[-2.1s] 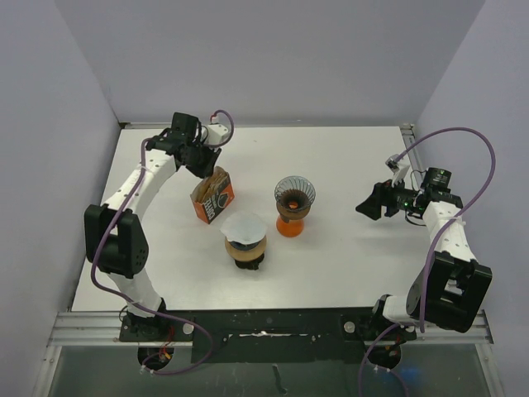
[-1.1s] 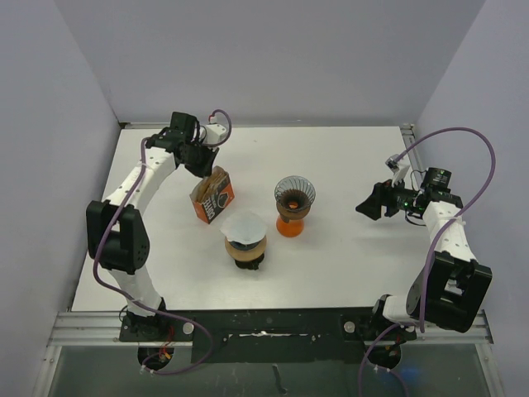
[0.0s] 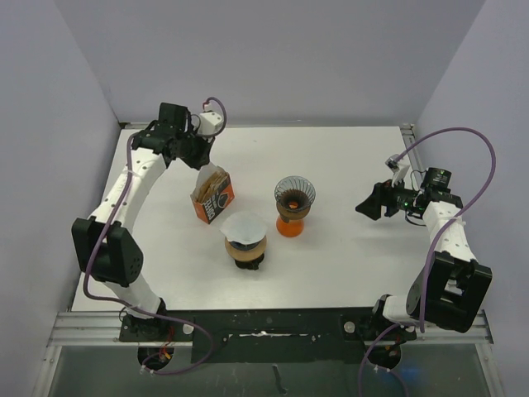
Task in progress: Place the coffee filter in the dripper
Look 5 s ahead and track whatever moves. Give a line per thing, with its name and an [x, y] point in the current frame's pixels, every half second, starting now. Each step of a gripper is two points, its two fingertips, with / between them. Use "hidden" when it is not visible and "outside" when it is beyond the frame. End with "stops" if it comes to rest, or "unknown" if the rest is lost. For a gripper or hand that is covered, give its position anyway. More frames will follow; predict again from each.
white paper coffee filter: [207, 176] [207, 157] [237, 135] [289, 166] [298, 166] [316, 166] [318, 166] [321, 166] stops
robot's left gripper: [208, 161]/[208, 161] [205, 141]/[205, 141] [236, 127]/[236, 127] [286, 148]/[286, 148] [296, 151]/[296, 151] [291, 143]/[294, 161] [288, 161]/[291, 179] [293, 163]/[295, 179] [296, 160]/[298, 176] [299, 157]/[300, 174] [292, 148]/[296, 165]
robot's right gripper: [357, 207]/[369, 200] [356, 180]/[368, 168] [313, 151]/[321, 130] [303, 163]/[308, 137] [305, 170]/[305, 166] [323, 172]/[323, 172] [330, 174]/[330, 174] stops

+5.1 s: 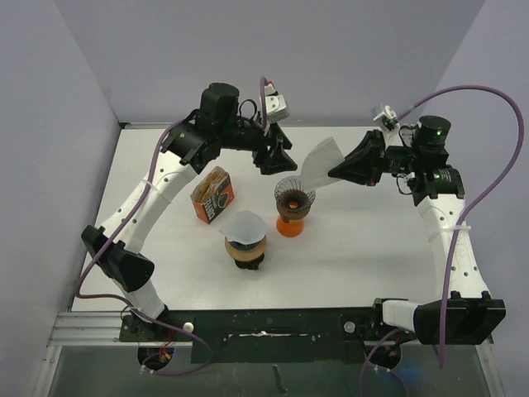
robot's left gripper: [292, 147]/[297, 165] [295, 150]/[299, 167] [294, 157]/[298, 173] [295, 160]/[297, 176] [296, 161]/[298, 176] [298, 160]/[300, 175] [297, 156]/[299, 172] [288, 153]/[292, 169] stops

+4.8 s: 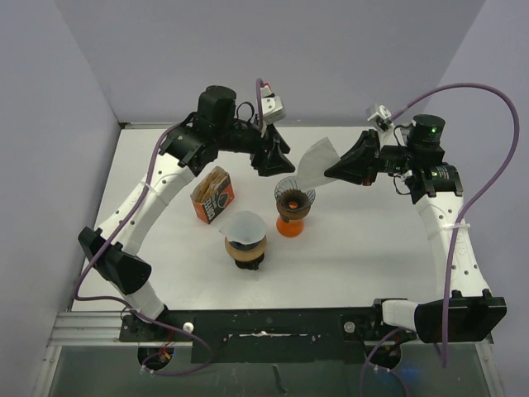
white paper coffee filter: [317, 164] [317, 164] [317, 163] [316, 163] [316, 163] [311, 161] [302, 154] [295, 133] [294, 112] stops
robot's left gripper: [290, 151]/[294, 167] [294, 155]/[297, 170] [294, 159]/[296, 172] [297, 160]/[299, 173] [299, 159]/[301, 170] [307, 158]/[308, 163] [306, 161]/[306, 161] [289, 135]/[289, 135] [291, 117]/[291, 117] stops
robot's right gripper: [324, 171]/[324, 171] [324, 171]/[324, 171] [324, 170]/[324, 170] [323, 170]/[323, 170] [322, 171]/[322, 171] [319, 167]/[319, 167] [315, 166]/[315, 162] [310, 140]/[325, 122] [284, 145]/[303, 125] [286, 141]/[306, 124] [295, 136]/[315, 122]

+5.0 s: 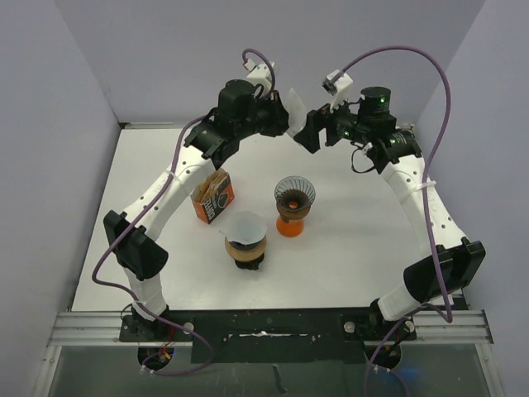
robot's right gripper: [295, 136]/[315, 122] [293, 137]/[311, 122] [293, 136]/[311, 120] [291, 136]/[309, 121] [296, 133]/[314, 120] [300, 131]/[318, 119] [303, 133]/[322, 121] [307, 132]/[327, 122] [303, 140]/[320, 130] [304, 135]/[322, 125] [304, 135]/[321, 124]

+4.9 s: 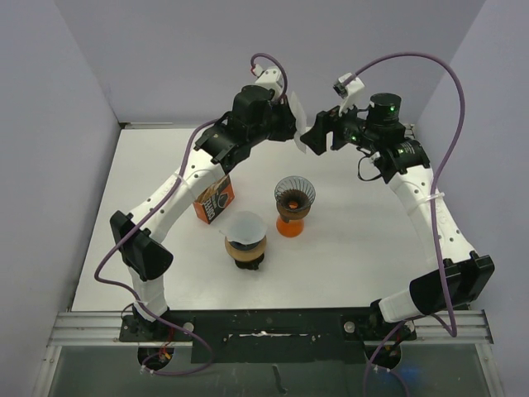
white paper coffee filter: [298, 122] [302, 124] [303, 126] [304, 127] [306, 129] [308, 131] stops
robot's left gripper: [298, 123]/[298, 123] [301, 125]/[301, 125] [303, 127]/[303, 127] [304, 128]/[304, 128] stops
robot's right gripper: [303, 136]/[321, 125] [307, 123]/[325, 111] [303, 122]/[321, 110] [300, 122]/[321, 111] [302, 122]/[323, 112] [309, 118]/[332, 109] [313, 118]/[336, 110] [319, 119]/[343, 112] [321, 128]/[343, 121] [316, 131]/[336, 124] [316, 130]/[334, 123]

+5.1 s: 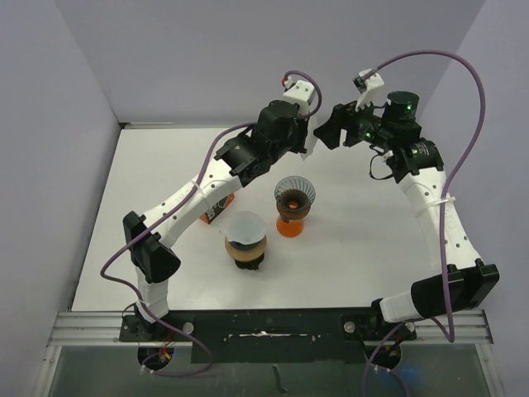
robot's right gripper: [316, 130]/[334, 123] [315, 122]/[332, 114] [311, 122]/[327, 115] [309, 122]/[326, 114] [310, 122]/[327, 114] [309, 124]/[326, 116] [307, 126]/[324, 119] [311, 125]/[328, 118] [313, 125]/[321, 122] stops

